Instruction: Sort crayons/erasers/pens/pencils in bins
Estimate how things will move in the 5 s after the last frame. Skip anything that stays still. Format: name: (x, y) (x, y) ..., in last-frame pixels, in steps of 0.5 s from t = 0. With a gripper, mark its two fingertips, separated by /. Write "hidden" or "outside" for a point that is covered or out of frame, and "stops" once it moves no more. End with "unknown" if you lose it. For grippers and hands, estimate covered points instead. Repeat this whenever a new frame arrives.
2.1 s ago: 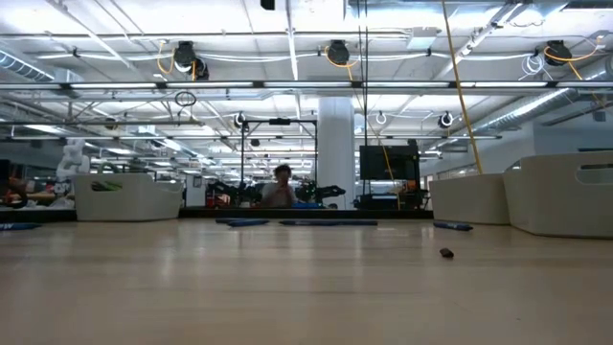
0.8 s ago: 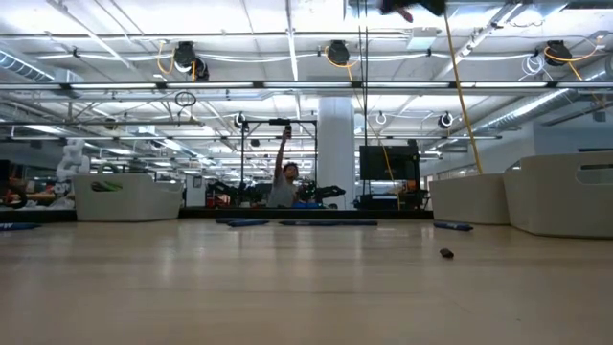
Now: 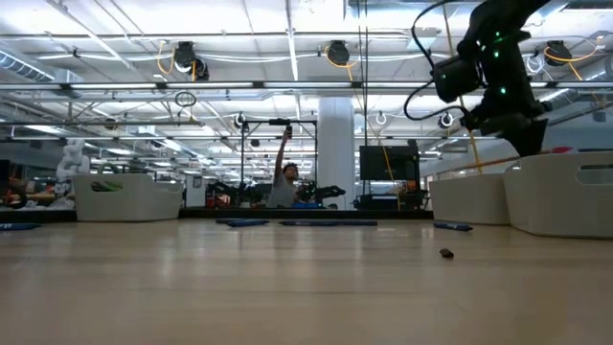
orange pencil with eraser cap: hidden hidden hidden hidden hidden hidden hidden (11, 236) (81, 233) (114, 231) (127, 230)
robot's left gripper: outside outside (176, 73)/(182, 51) (56, 150)/(78, 141) (39, 194)/(35, 190) outside outside outside (151, 206)/(150, 206) (233, 159)/(226, 158) (106, 192)/(73, 193)
robot's right gripper: (533, 159)/(534, 158) (516, 162)/(520, 158) (422, 65)/(427, 72) outside (398, 1)/(395, 9) (406, 2)/(402, 9) (404, 17)/(402, 25) (408, 23)/(406, 30) (407, 23)/(406, 31) (419, 37)/(417, 44) (418, 41)/(419, 50)

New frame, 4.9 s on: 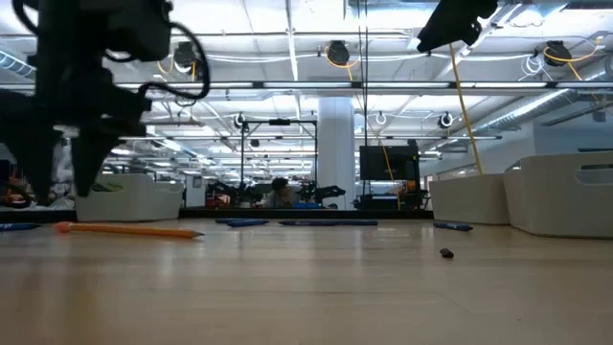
orange pencil with eraser cap: (127, 230) (127, 230) (127, 230) (203, 146) (278, 62) hidden hidden hidden hidden hidden (498, 122)
robot's left gripper: (86, 196)/(48, 198) (90, 204)/(72, 204) (65, 229)/(43, 230) (69, 238)/(66, 238) (143, 174)/(142, 174) outside outside outside outside outside (252, 90)/(267, 76)
robot's right gripper: (419, 40)/(419, 48) (414, 50)/(415, 58) (419, 82)/(418, 88) (442, 65)/(438, 72) (456, 22)/(452, 32) outside outside outside outside outside (448, 74)/(448, 74)

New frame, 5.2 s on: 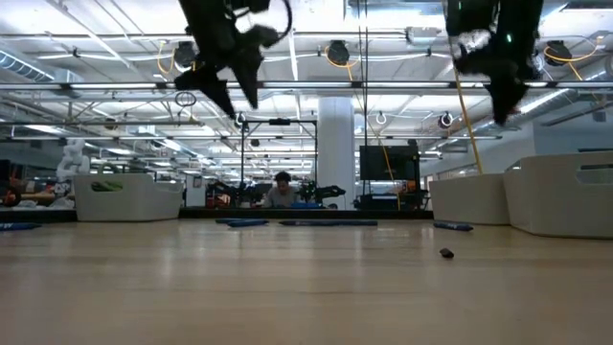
orange pencil with eraser cap: (498, 122) (520, 165) hidden hidden hidden hidden hidden hidden hidden hidden hidden
blue crayon: (248, 223) (248, 223) (248, 223) (248, 223) (259, 204) (310, 96) hidden hidden hidden hidden hidden
beige plastic bin: (565, 196) (565, 196) (565, 196) (565, 196) (565, 196) (565, 196) (557, 194) (542, 193) stops
robot's left gripper: (236, 117)/(256, 107) (232, 161)/(256, 155) (232, 197)/(258, 195) (239, 228)/(250, 229) (253, 217)/(256, 217) (313, 101)/(315, 99) outside outside (502, 30)/(504, 27) (526, 128)/(531, 125) (477, 138)/(503, 122)
robot's right gripper: (496, 120)/(497, 120) (536, 163)/(538, 163) (531, 156)/(539, 155) (461, 68)/(470, 74) (436, 39)/(437, 50) (532, 130)/(534, 132) (514, 156)/(521, 167) outside/(512, 15) (500, 9)/(505, 26) (497, 34)/(503, 46) (484, 32)/(488, 44)

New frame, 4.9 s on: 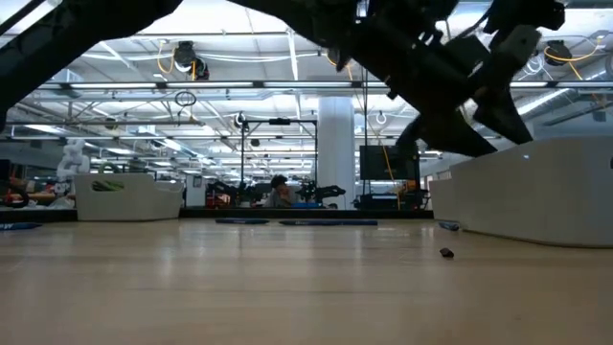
blunt blue crayon: (238, 220) (238, 220) (238, 220) (238, 220) (238, 220) (235, 221) (228, 225) (228, 227) (229, 229) (230, 232) (230, 235)
blue crayon: (246, 221) (246, 221) (246, 221) (246, 221) (246, 221) (248, 221) (249, 220) (281, 170) (328, 97) hidden hidden
robot's left gripper: (496, 152)/(522, 139) (361, 106)/(375, 101) (261, 154)/(271, 158) (238, 191)/(234, 194) (245, 208)/(242, 210) (240, 219)/(237, 222) (238, 223)/(238, 224) (242, 218)/(242, 218) (337, 76)/(337, 75) outside outside
robot's right gripper: (485, 34)/(491, 47) (483, 29)/(485, 40) (484, 40)/(486, 50) (482, 65)/(485, 74) (462, 70)/(467, 84) (461, 69)/(467, 84) (458, 61)/(464, 78) (459, 50)/(463, 68) outside/(425, 13) outside outside

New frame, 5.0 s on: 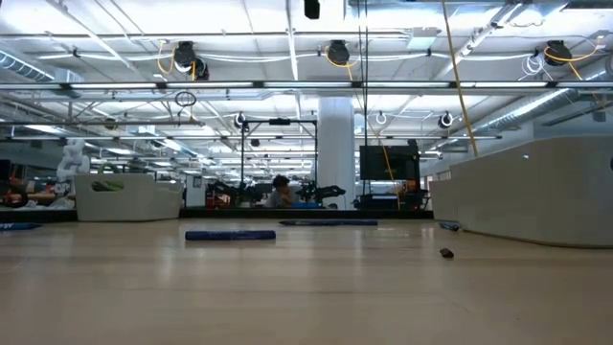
blunt blue crayon: (230, 235) (231, 236) (231, 239) (231, 239) (231, 239) (231, 239) (238, 239) (308, 166) hidden hidden hidden
robot's left gripper: outside outside (299, 13)/outside (288, 32)/(294, 12) (252, 161)/(262, 149) (245, 236)/(251, 240) (248, 263)/(248, 264) (351, 131)/(352, 130) outside outside outside
robot's right gripper: outside outside (427, 14)/(427, 16) (539, 169)/(539, 170) (572, 118)/(560, 128) outside outside outside outside outside outside

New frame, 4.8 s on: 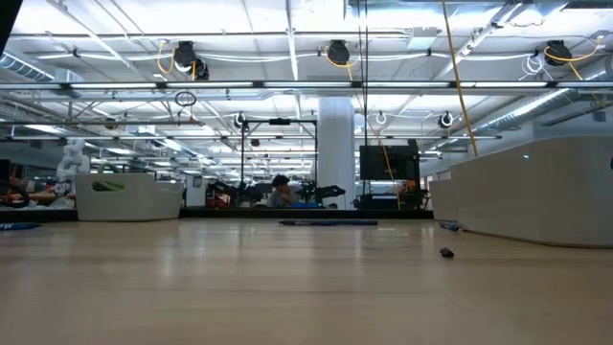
blue crayon: (308, 222) (308, 222) (308, 222) (308, 222) (308, 222) (308, 222) (308, 222) (305, 202) (299, 95) hidden hidden
robot's left gripper: outside outside outside (284, 32)/(299, 9) (255, 131)/(272, 117) (317, 189)/(322, 190) (314, 223)/(316, 224) (295, 241)/(295, 241) (289, 126)/(290, 125) outside outside
robot's right gripper: outside outside outside (542, 141)/(543, 142) (547, 201)/(554, 201) (457, 50)/(459, 66) outside/(415, 5) outside (388, 20)/(390, 39) outside/(347, 5) outside

